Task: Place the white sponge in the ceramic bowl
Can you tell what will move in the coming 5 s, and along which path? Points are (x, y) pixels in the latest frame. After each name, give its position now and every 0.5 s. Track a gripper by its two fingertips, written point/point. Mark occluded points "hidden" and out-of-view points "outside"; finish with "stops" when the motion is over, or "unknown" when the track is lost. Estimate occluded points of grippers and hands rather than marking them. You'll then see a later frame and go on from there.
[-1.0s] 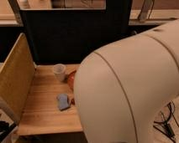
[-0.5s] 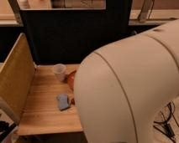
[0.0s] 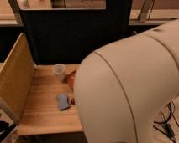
robot gripper: (120, 75)/(143, 75) (120, 75)/(143, 75) (109, 75)/(132, 75) (91, 74)/(113, 74) (67, 78)/(89, 77) (57, 83)/(79, 82) (53, 90)/(73, 89) (51, 99)/(70, 98) (53, 102)/(71, 100) (54, 103)/(72, 101) (57, 101)/(70, 99)

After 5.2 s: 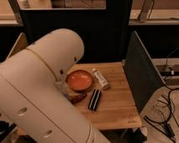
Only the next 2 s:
pale blue-grey sponge: (64, 99) (67, 88) hidden hidden hidden
robot gripper: (58, 100)/(69, 98) (61, 89)/(72, 87) (62, 83)/(73, 81) (69, 79)/(80, 78) (71, 78)/(88, 77)

